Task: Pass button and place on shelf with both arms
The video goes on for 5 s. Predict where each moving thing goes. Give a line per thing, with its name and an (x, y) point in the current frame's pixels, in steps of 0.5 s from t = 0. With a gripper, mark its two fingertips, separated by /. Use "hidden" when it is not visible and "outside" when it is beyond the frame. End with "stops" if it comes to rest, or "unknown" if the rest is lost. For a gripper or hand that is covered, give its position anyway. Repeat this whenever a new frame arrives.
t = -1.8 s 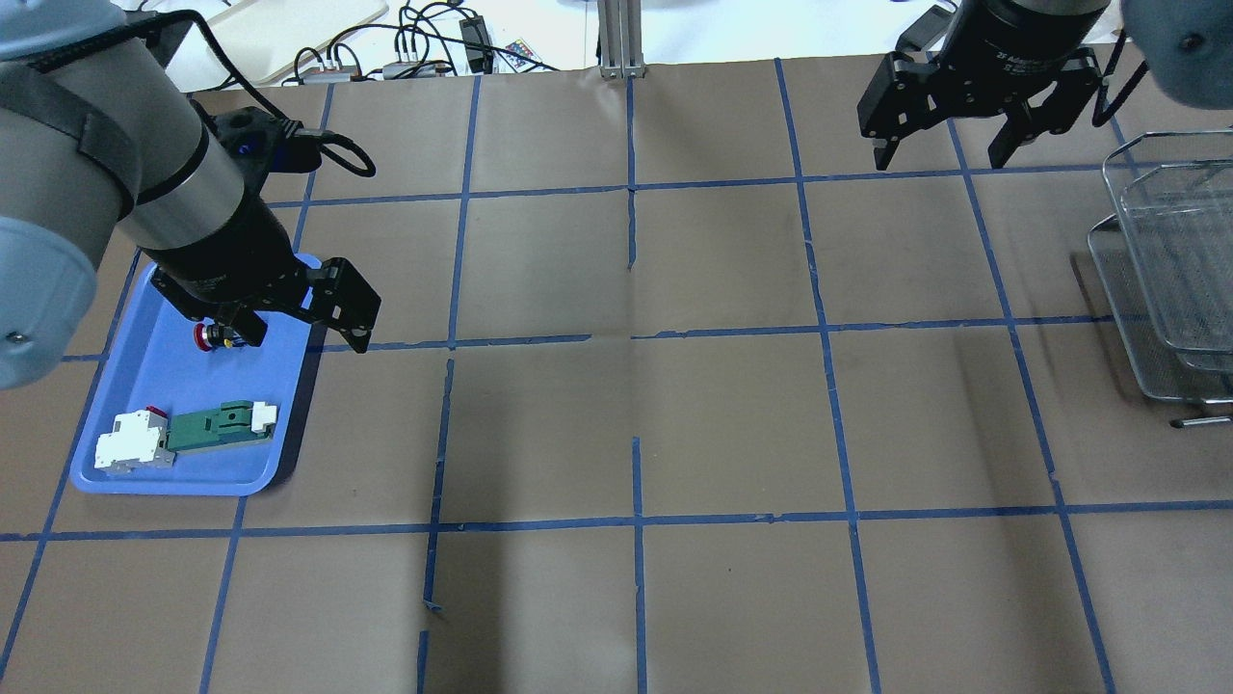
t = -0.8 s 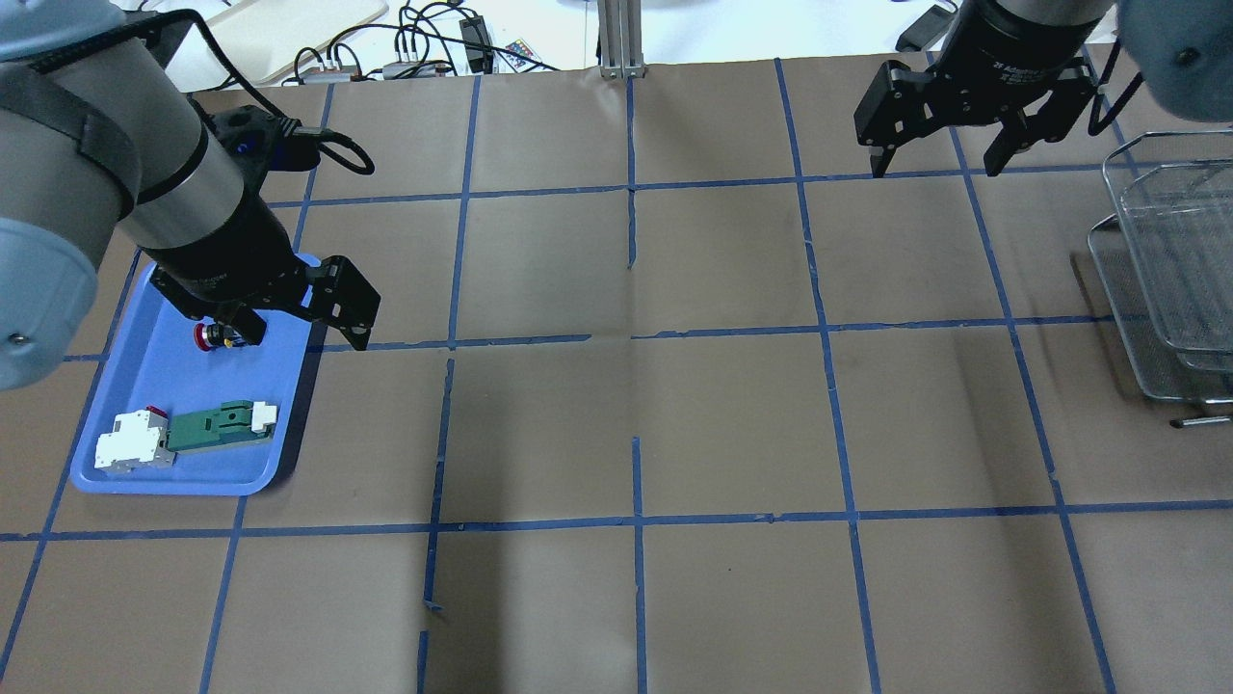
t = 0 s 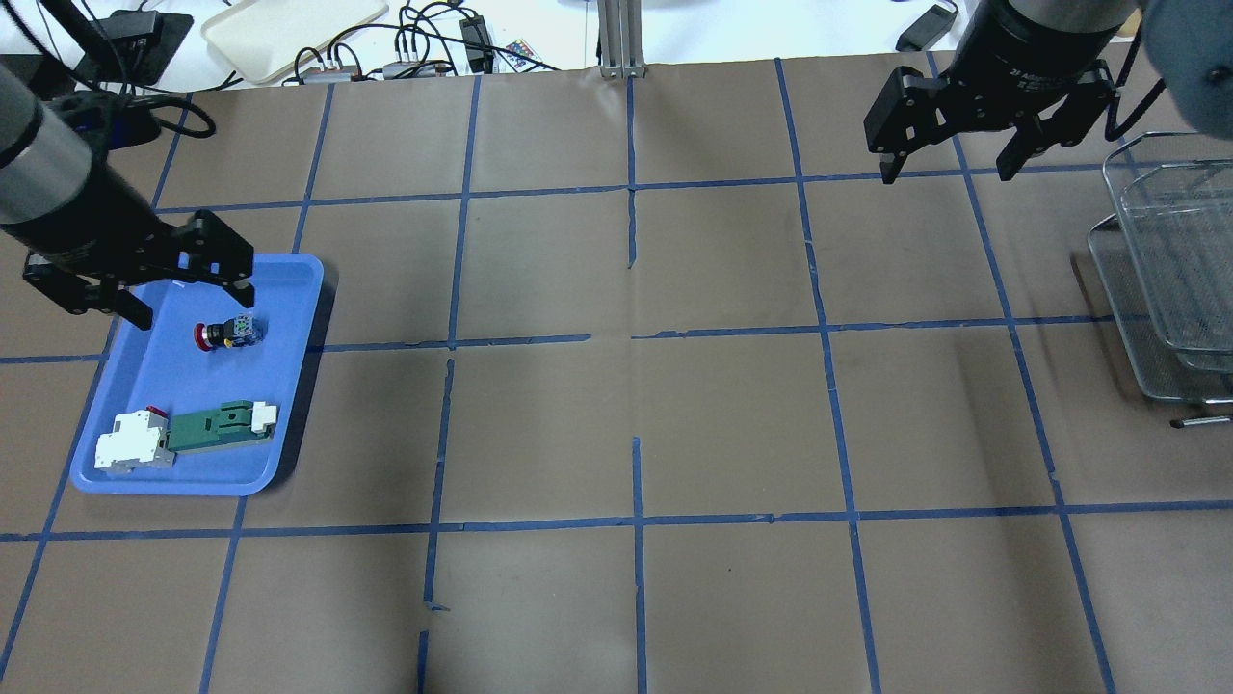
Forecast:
robot's left gripper: (154, 321)/(248, 300) (35, 329)/(117, 281) (16, 333)/(75, 269) (58, 325)/(98, 260) (116, 339)/(137, 274) (160, 335)/(166, 274) (190, 340)/(192, 281) (198, 347)/(201, 288) (204, 352)/(207, 295) (206, 352)/(209, 298) (214, 339)/(216, 314)

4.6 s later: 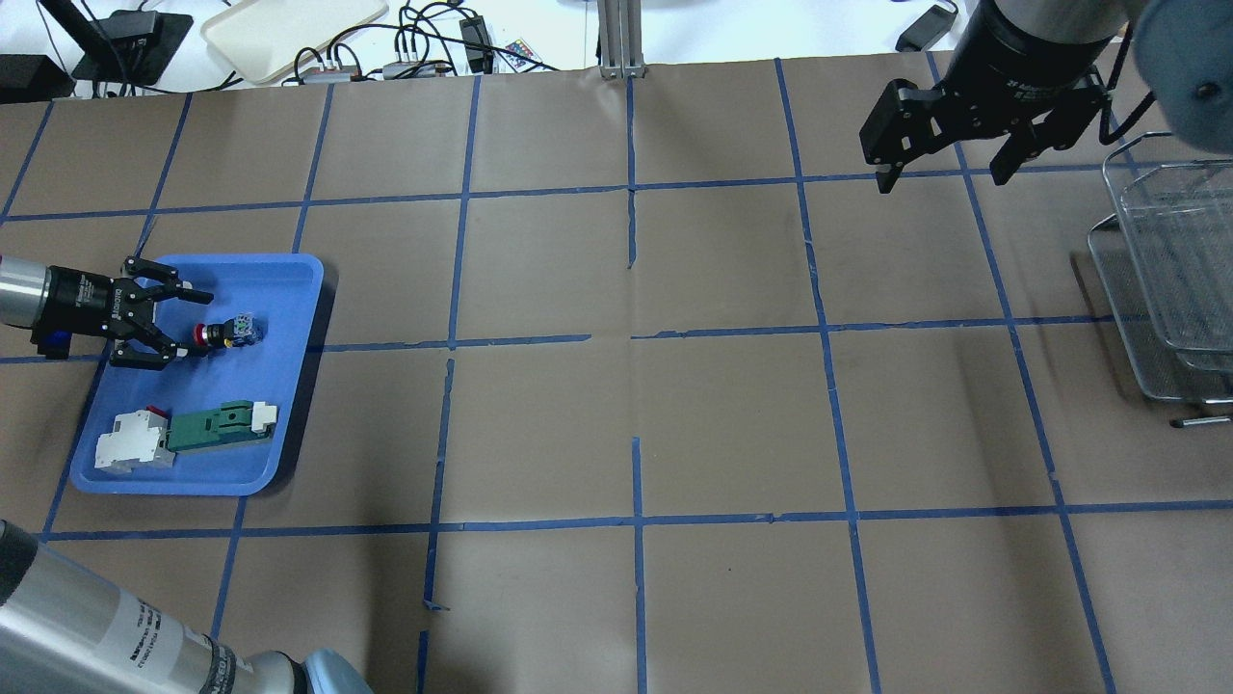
red-capped push button: (227, 334) (226, 330) (224, 324) (248, 283) (353, 219) (525, 195) (645, 193) (697, 212) (737, 231) (757, 241) (762, 243)
robot's left gripper: (206, 351)/(209, 299) (214, 339)/(216, 315) (209, 331)/(211, 306) (210, 292)/(213, 264) (331, 232)/(335, 201) (510, 209)/(512, 179) (631, 207)/(628, 176) (688, 238)/(681, 207) (718, 248)/(710, 215) (738, 259)/(730, 226) (744, 259)/(736, 226)
robot's right gripper: (887, 183)/(993, 176) (887, 183)/(992, 176) (887, 179)/(993, 172) (896, 171)/(999, 150) (910, 185)/(996, 141) (925, 223)/(975, 152) (902, 276)/(902, 193) (879, 274)/(866, 191) (823, 258)/(808, 179) (798, 267)/(791, 190) (780, 277)/(777, 201)

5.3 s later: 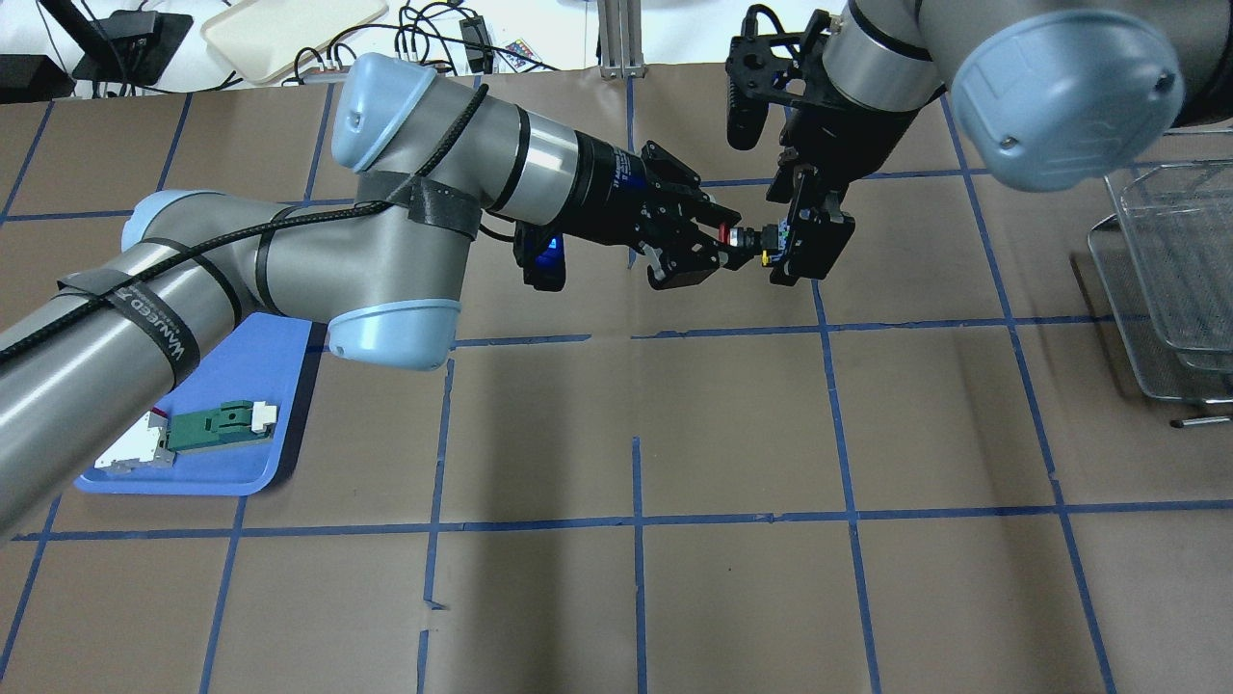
red-capped push button: (763, 243) (764, 241) (765, 238) (765, 236) (822, 210) (946, 183) (1130, 197) (1221, 222) (1221, 228) stops
robot's left gripper: (744, 259)/(736, 226) (746, 258)/(737, 225) (746, 257)/(738, 223) (746, 254)/(735, 214) (724, 257)/(703, 180) (581, 231)/(569, 153) (430, 283)/(463, 213) (303, 275)/(381, 233) (229, 240)/(328, 221) (235, 252)/(335, 238) (234, 296)/(336, 289)
robot's right gripper: (781, 280)/(778, 204) (781, 277)/(778, 209) (782, 263)/(780, 227) (782, 260)/(781, 226) (801, 243)/(800, 210) (958, 197)/(959, 165) (1169, 208)/(1166, 176) outside outside (1206, 236)/(1212, 166) (1016, 234)/(1062, 175)

